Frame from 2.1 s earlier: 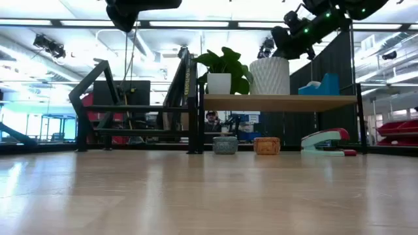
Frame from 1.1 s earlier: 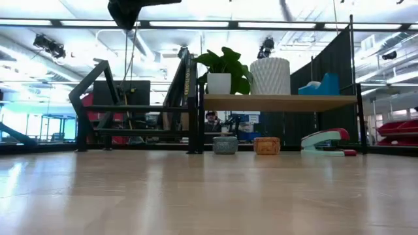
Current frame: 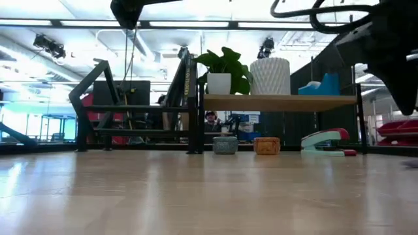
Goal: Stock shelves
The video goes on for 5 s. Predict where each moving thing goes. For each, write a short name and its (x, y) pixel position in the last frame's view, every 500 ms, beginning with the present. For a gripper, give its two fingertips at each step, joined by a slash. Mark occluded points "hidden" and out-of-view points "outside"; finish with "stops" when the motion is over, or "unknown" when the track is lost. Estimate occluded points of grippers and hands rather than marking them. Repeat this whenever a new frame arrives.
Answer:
dark blue pen: hidden hidden hidden hidden hidden hidden (265, 50) (255, 14) (304, 57) (370, 123) (394, 136)
right gripper: (405, 114)/(410, 115) (316, 44)/(323, 51) (277, 39)/(288, 45) (265, 52)/(280, 57) (266, 61)/(276, 64) (271, 63)/(275, 64) (269, 45)/(271, 46) outside outside (330, 106)/(337, 105) (363, 127)/(370, 125)

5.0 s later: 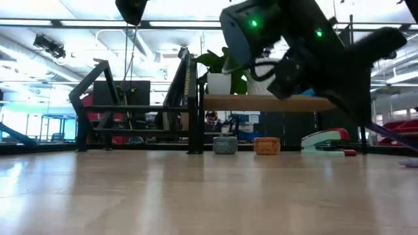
dark blue pen: (394, 136) (409, 144) (397, 157) (394, 160) stops
blue tape dispenser: (320, 86) hidden (320, 86) (320, 86) (320, 86) (320, 86) (320, 86) (320, 86) (321, 62) (358, 67) (391, 111)
right gripper: (363, 127)/(370, 125) (389, 138)/(397, 137) (369, 124)/(386, 126) (349, 104)/(368, 105) (330, 85)/(350, 84) (319, 77)/(340, 75) (320, 86)/(340, 83) (323, 92)/(340, 89) (331, 58)/(346, 56) (371, 56)/(388, 54) (402, 95)/(417, 92)

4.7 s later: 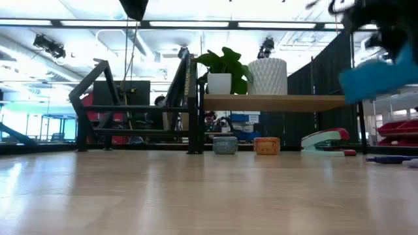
blue tape dispenser: (382, 77) (398, 134) (401, 139) stops
white textured pot: (267, 77) (267, 77) (267, 77) (267, 77) (267, 77) (268, 77) (269, 71) (289, 53) (369, 49) hidden hidden
right gripper: (396, 63)/(415, 61) (406, 116)/(417, 112) (416, 122)/(417, 118) (324, 68)/(324, 60) (260, 40)/(263, 32) (259, 58)/(266, 55) (264, 56)/(269, 53) (264, 31)/(269, 27) outside outside outside

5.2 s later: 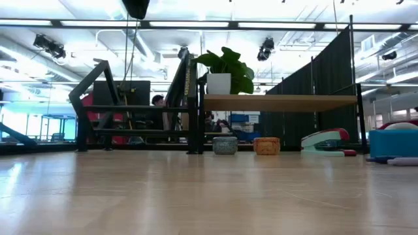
lavender marker: (408, 161) (408, 161) (408, 161) (407, 161) (399, 160) (391, 159) stops
dark blue pen: (394, 160) (394, 160) (394, 160) (394, 160) hidden hidden hidden hidden hidden hidden (377, 157)
white textured pot: hidden hidden hidden hidden (345, 114) (319, 115) (318, 114) (327, 114) (327, 114) (337, 113) (408, 106)
right gripper: outside outside outside outside (347, 63)/(377, 64) (368, 49)/(362, 40) (343, 66)/(332, 64) (369, 43)/(364, 39) (338, 65)/(329, 64) (348, 67)/(338, 63) outside

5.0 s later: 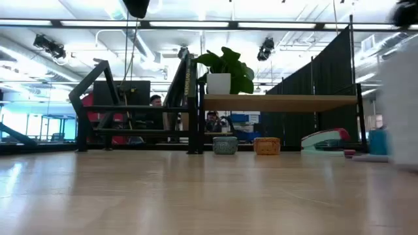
lavender marker: (391, 159) (391, 159) (393, 159) (407, 161) (413, 163) stops
mint green stapler: (322, 144) (322, 144) (322, 144) (322, 144) (322, 144) (322, 144) (322, 144) (322, 144) (321, 144) (321, 134) (395, 121)
right gripper: outside outside outside outside outside (321, 108)/(348, 102) (321, 143)/(348, 136) (317, 155)/(344, 148) (317, 153)/(342, 148) (329, 141)/(342, 136) outside

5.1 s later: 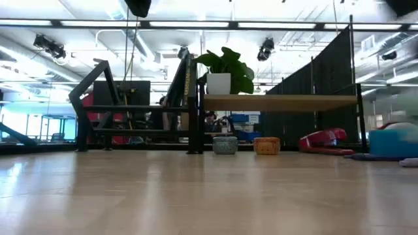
lavender marker: (412, 163) (411, 162) (400, 160) (396, 160) stops
right gripper: outside outside outside outside (329, 108)/(355, 101) (328, 141)/(356, 134) (329, 152)/(353, 146) (338, 156)/(357, 149) (336, 152)/(353, 144) (332, 148)/(347, 141) (330, 147)/(345, 140)

